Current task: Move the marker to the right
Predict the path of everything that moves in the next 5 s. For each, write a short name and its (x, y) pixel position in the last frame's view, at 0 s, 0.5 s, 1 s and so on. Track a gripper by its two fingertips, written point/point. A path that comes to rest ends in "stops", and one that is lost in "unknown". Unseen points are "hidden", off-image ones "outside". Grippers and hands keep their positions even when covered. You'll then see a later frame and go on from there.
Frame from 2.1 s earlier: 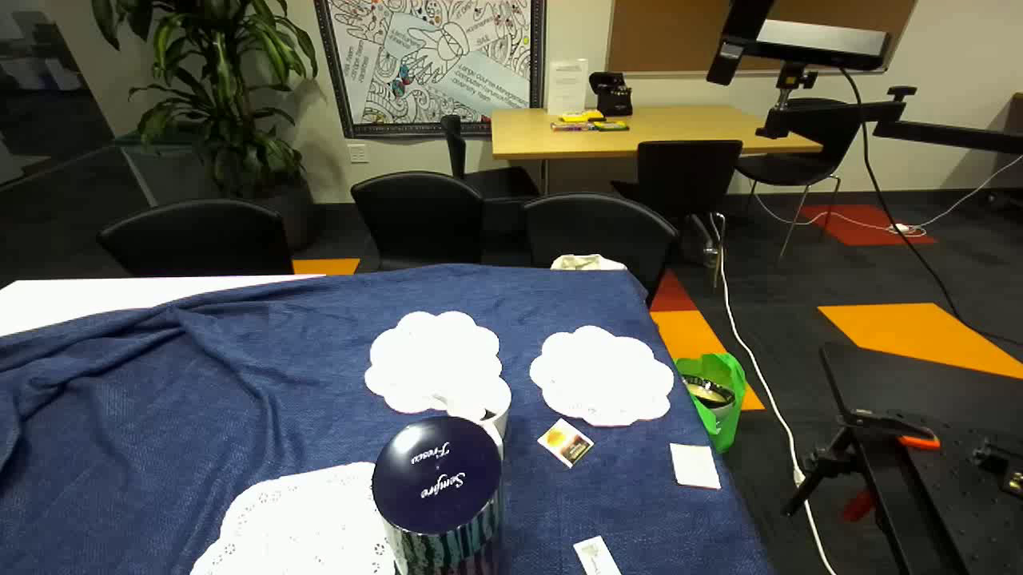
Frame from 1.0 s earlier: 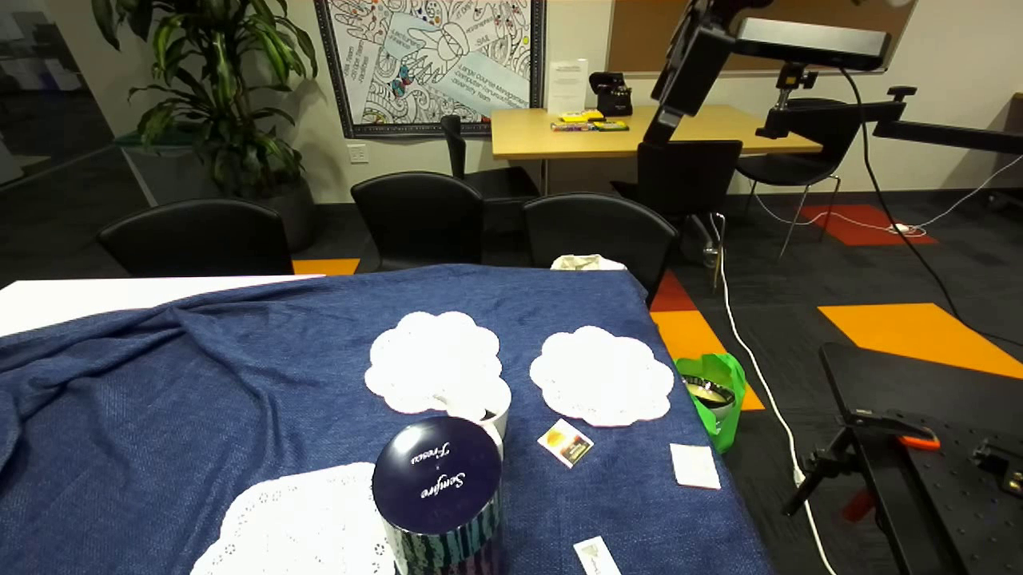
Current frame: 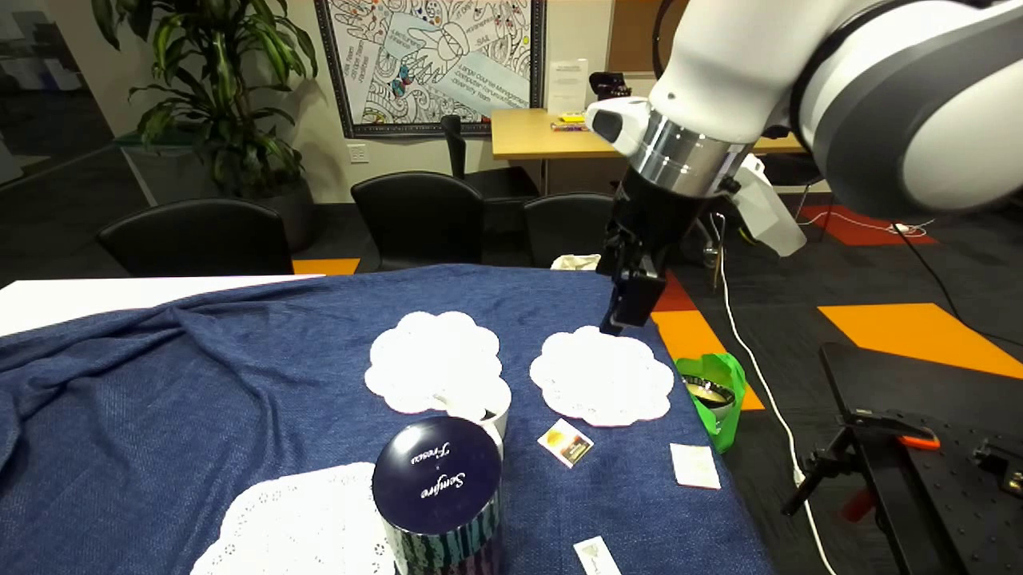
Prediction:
gripper: (601, 274)/(606, 329) (599, 290)/(607, 345) (568, 302)/(573, 357) (527, 340)/(530, 397) (505, 348)/(504, 402) (482, 353)/(479, 399) (462, 364)/(460, 403) (453, 371)/(449, 405) (445, 376)/(441, 405) (441, 386)/(439, 397) (446, 371)/(444, 383)

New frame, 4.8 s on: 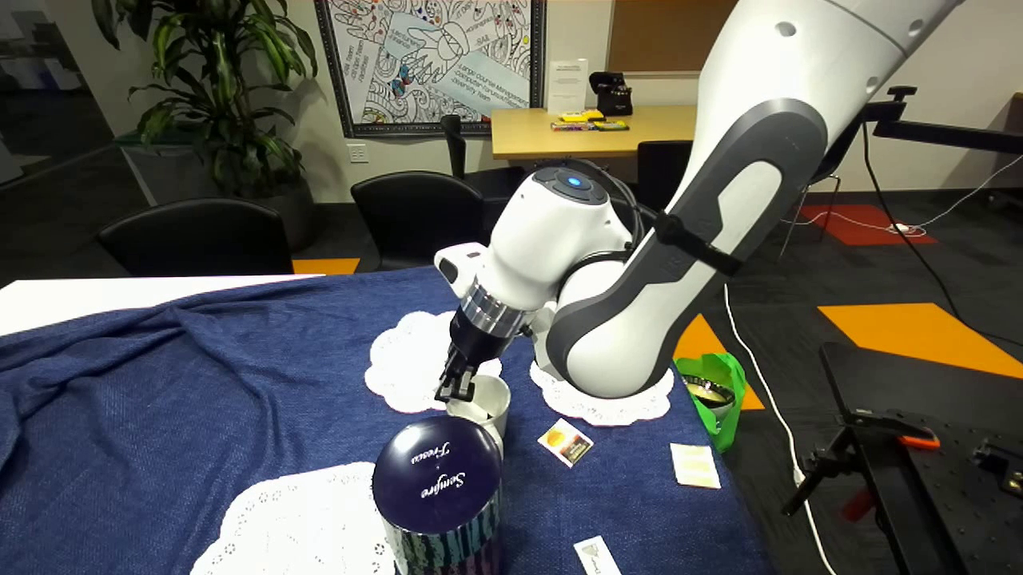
white marker with black cap: (467, 406) (468, 369) (435, 289) (485, 300) (535, 311) (574, 315) (576, 314) (570, 330) (563, 342) (551, 361) (545, 372)
gripper: (443, 384)/(441, 395) (448, 342)/(447, 355) (416, 258)/(413, 270) (499, 260)/(495, 270) (533, 282)/(530, 291) (549, 290)/(546, 299) (556, 285)/(552, 293) (547, 309)/(544, 317) (546, 323)/(541, 333) (538, 298)/(522, 328) (531, 272)/(512, 307)

